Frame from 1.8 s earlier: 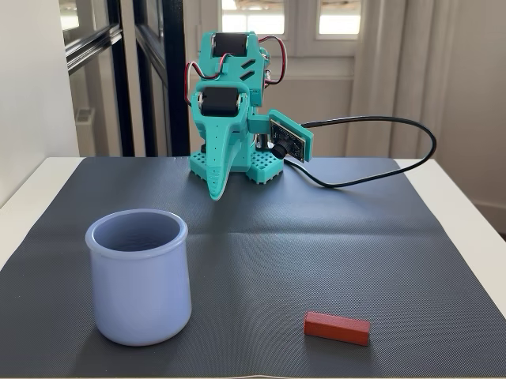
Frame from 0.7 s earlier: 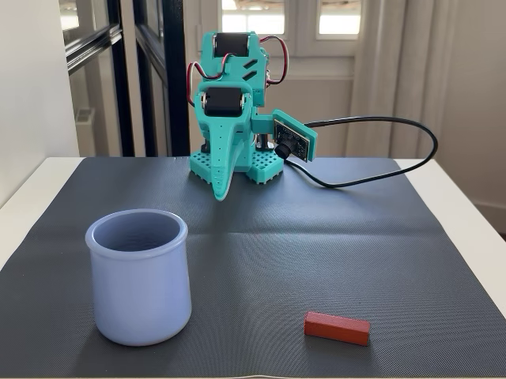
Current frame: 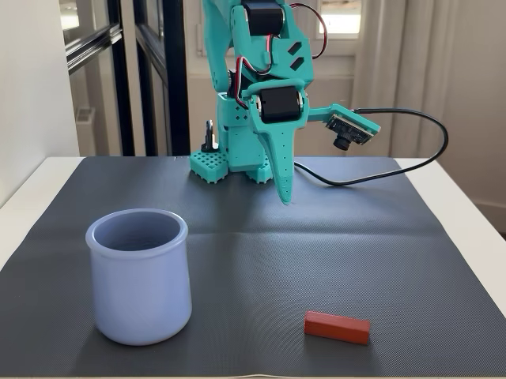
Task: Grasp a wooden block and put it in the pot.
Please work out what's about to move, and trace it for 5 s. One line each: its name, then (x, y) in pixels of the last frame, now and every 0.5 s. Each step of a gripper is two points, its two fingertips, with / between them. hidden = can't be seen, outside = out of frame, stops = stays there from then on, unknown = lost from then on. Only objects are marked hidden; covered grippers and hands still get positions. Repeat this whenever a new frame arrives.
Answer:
red wooden block: (337, 328) (337, 328) (337, 328) (337, 328) (336, 333) (336, 333) (336, 333) (333, 345) (333, 347) (333, 347) (338, 343)
gripper: (290, 202)/(290, 202) (346, 235)/(346, 235) (336, 287)/(336, 287) (326, 297)/(324, 299) (353, 311)/(353, 314) (353, 310)/(351, 313) (346, 310)/(342, 311) (339, 331)/(335, 335) (328, 333)/(320, 336) (328, 335)/(319, 339) (336, 343)/(331, 345)

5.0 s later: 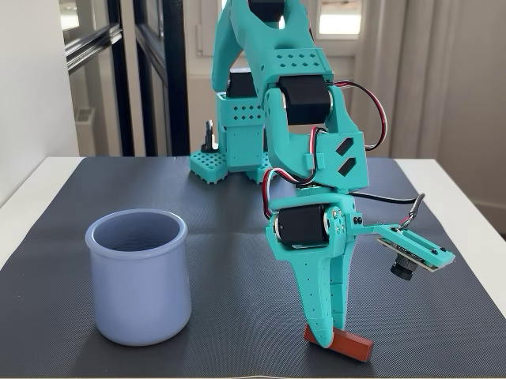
red wooden block: (338, 343) (344, 328) (272, 251) (198, 192) (137, 209) hidden hidden hidden hidden hidden hidden
gripper: (336, 343)/(331, 345) (341, 325)/(336, 326) (272, 244)/(265, 243) (185, 195)/(175, 191) (140, 215)/(130, 212) (144, 222)/(130, 218) (147, 215)/(146, 215) (179, 130)/(179, 130) (212, 181)/(212, 181) (214, 198)/(214, 198) (216, 197)/(216, 197)

